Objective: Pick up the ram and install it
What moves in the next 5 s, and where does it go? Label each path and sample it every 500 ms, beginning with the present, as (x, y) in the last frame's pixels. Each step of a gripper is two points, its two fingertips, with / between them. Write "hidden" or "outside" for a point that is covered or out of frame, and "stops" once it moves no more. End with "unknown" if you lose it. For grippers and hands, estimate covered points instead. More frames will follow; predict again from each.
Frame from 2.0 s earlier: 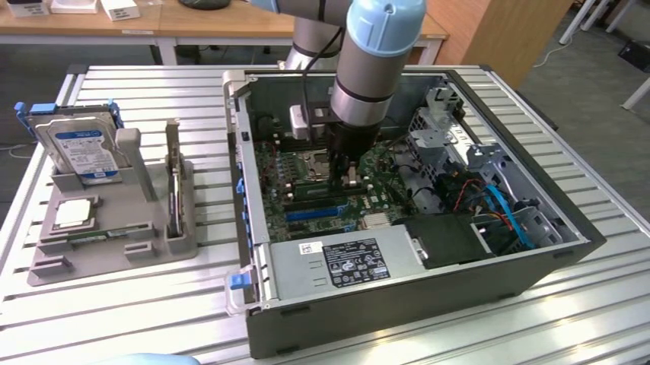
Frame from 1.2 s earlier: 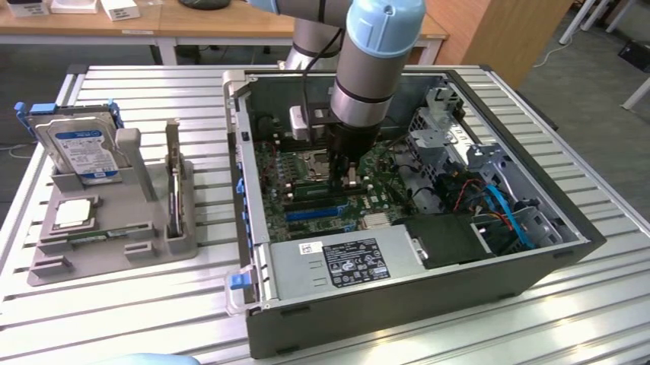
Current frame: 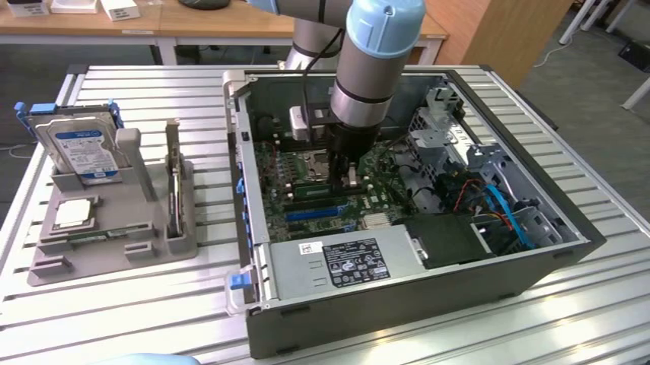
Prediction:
gripper: (332, 186)/(334, 191) (331, 181)/(335, 195) (331, 181)/(335, 195) (332, 178)/(336, 192) (333, 174)/(337, 188) (334, 170)/(338, 184) (335, 165)/(339, 179) (336, 160)/(340, 174) (338, 154)/(341, 168) (339, 149)/(343, 163) (340, 145)/(344, 159)

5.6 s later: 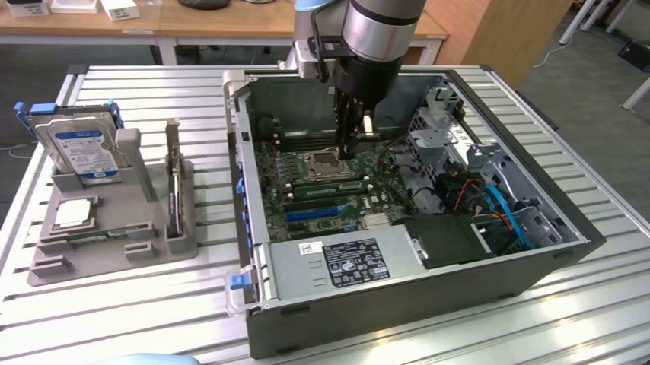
gripper: (340, 143)/(344, 157) (340, 143)/(344, 157) (341, 145)/(344, 155) (342, 149)/(342, 151) (342, 150)/(342, 150) (342, 150)/(342, 150) (342, 150)/(342, 150) (346, 150)/(346, 150) (357, 149)/(357, 149) (369, 148)/(369, 148) (374, 148)/(374, 148)

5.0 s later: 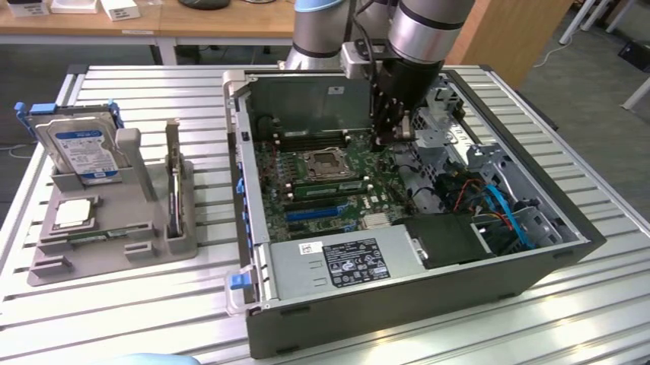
gripper: (374, 148)/(374, 148) (374, 150)/(374, 150) (372, 154)/(372, 154) (371, 158)/(371, 158) (370, 161)/(370, 162) (369, 165)/(369, 165) (367, 169)/(367, 169) (366, 172)/(366, 172) (366, 173)/(366, 173) (365, 176)/(365, 176) (364, 178)/(364, 178)

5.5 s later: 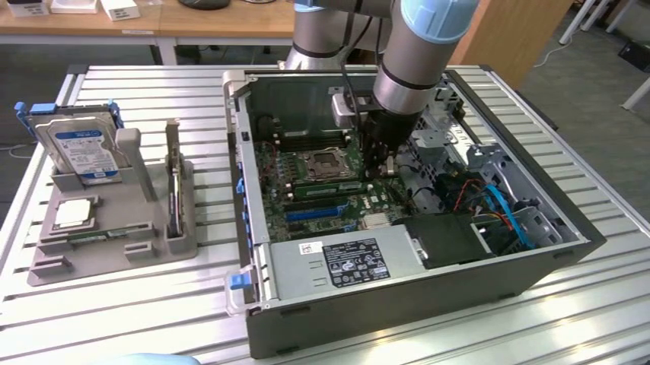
gripper: (364, 178)/(364, 178) (364, 179)/(364, 179) (363, 180)/(363, 180) (363, 182)/(363, 182) (363, 182)/(363, 182) (363, 180)/(363, 180) (363, 179)/(363, 179) (353, 180)/(353, 180) (341, 181)/(341, 181) (333, 182)/(333, 182) (327, 183)/(327, 183)

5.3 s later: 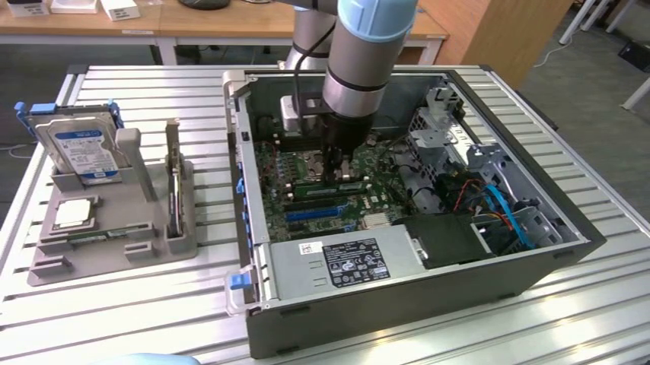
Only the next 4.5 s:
gripper: (327, 183)/(327, 183) (327, 184)/(327, 184) (326, 185)/(326, 185) (326, 186)/(326, 186) (326, 186)/(326, 186) (327, 181)/(327, 181) (328, 175)/(328, 175) (330, 169)/(330, 169) stops

